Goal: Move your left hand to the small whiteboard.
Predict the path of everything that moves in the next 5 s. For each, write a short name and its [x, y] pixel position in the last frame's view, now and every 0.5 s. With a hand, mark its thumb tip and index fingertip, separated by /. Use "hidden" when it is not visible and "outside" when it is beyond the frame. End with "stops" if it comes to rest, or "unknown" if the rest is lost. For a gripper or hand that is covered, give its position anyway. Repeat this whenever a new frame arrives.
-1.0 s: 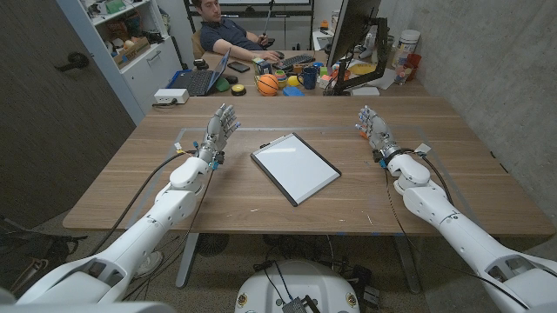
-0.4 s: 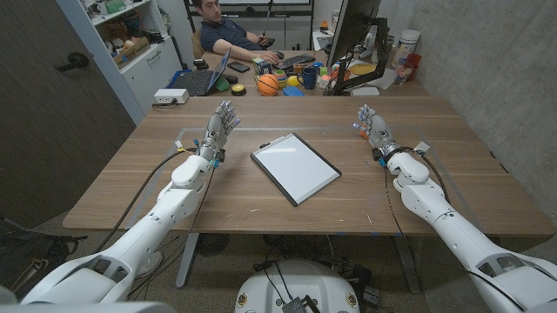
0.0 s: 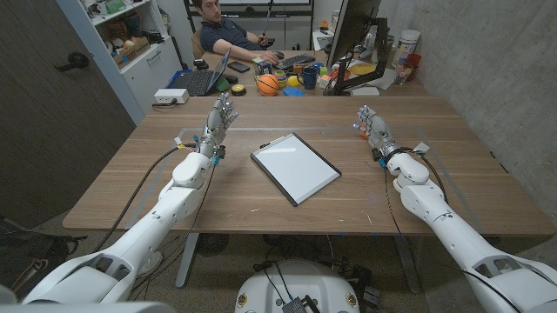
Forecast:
left robot hand: [238, 114]/[225, 94] [236, 102]/[227, 81] [238, 91]/[231, 70] [244, 80]/[239, 59] [256, 72]/[254, 54] [267, 78]/[266, 60] [278, 87]/[277, 67] [289, 96]/[288, 74] [294, 107]/[291, 84] [298, 119]/[296, 95] [301, 131]/[302, 105]

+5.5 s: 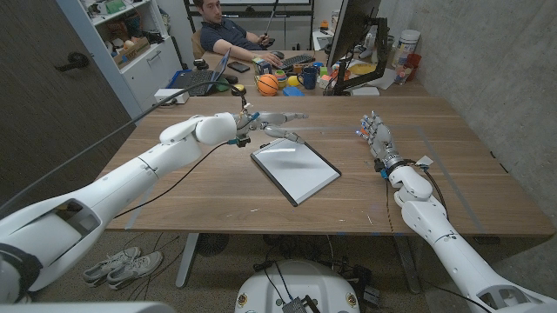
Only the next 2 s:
left robot hand: [304, 143]/[307, 116] [304, 151]/[308, 124] [303, 157]/[307, 130] [302, 161]/[308, 134] [302, 161]/[308, 136]

